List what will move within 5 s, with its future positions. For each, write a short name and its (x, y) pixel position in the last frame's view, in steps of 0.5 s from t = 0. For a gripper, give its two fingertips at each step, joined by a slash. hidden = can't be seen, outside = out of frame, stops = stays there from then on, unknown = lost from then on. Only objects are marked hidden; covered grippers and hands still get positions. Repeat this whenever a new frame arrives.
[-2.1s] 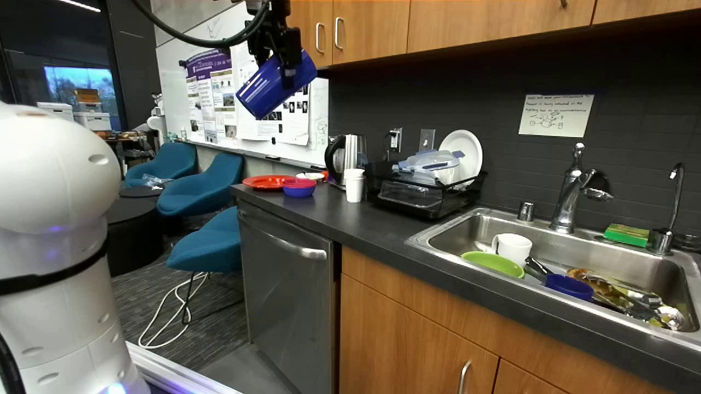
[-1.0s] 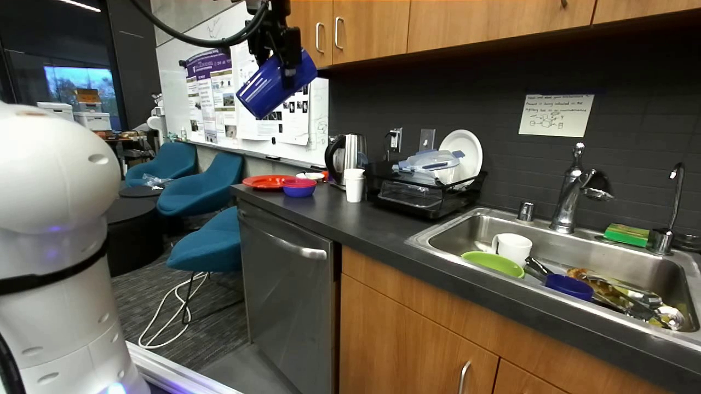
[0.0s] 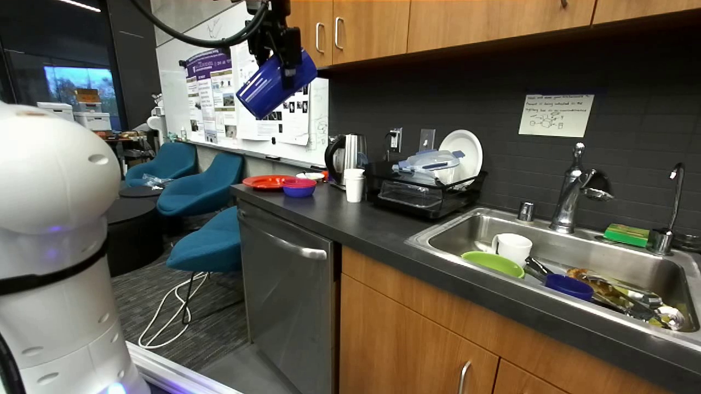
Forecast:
large blue plastic cup: (276, 84) (276, 84) (276, 84) (276, 84) (276, 84) (286, 76) (330, 60) (391, 58) (439, 68) (395, 100) (387, 112)
gripper: (288, 92)/(268, 84) (288, 92)/(268, 84) (288, 92)/(268, 84) (288, 92)/(268, 84) (288, 92)/(268, 84) (292, 89)/(272, 81) (336, 64)/(320, 54) (407, 74)/(389, 64) (467, 77)/(446, 71) (401, 111)/(388, 103) (392, 121)/(382, 114)

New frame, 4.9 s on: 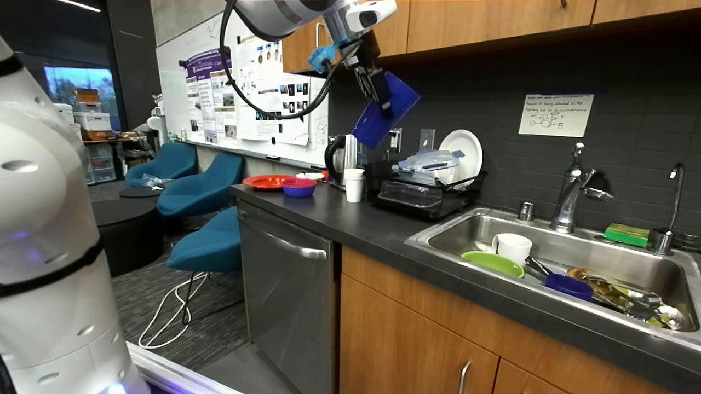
large blue plastic cup: (386, 109) (397, 128) (402, 150) (419, 154) (444, 147) (437, 154) (431, 170) (441, 176) (458, 176) (456, 187) (451, 199)
gripper: (388, 121)/(378, 114) (405, 135)/(395, 129) (399, 161)/(391, 156) (423, 167)/(416, 163) (454, 153)/(446, 150) (436, 156)/(429, 153) (434, 177)/(426, 174) (440, 180)/(433, 176) (467, 176)/(458, 173) (457, 191)/(450, 186) (451, 206)/(444, 201)

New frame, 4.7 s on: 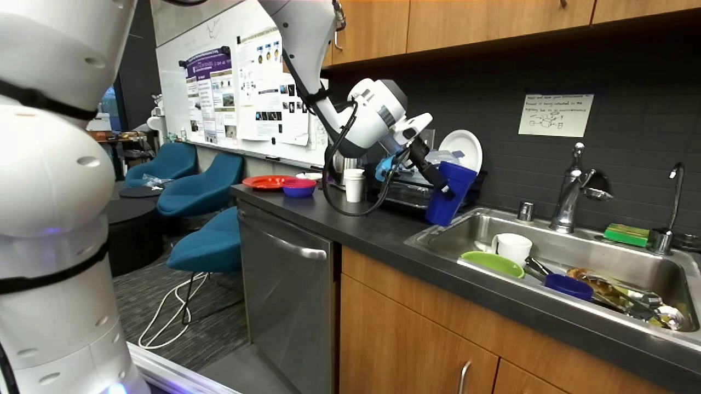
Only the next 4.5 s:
large blue plastic cup: (450, 194) (452, 203) (456, 211) (454, 213) (453, 214) (453, 224) (453, 233) (451, 244) (445, 253) (445, 253)
gripper: (453, 198)/(445, 192) (450, 213)/(443, 208) (458, 215)/(451, 210) (459, 218)/(451, 213) (458, 218)/(450, 213) (459, 227)/(450, 223) (459, 228)/(449, 223) (457, 220)/(447, 214) (457, 180)/(446, 172) (402, 148)/(390, 137)

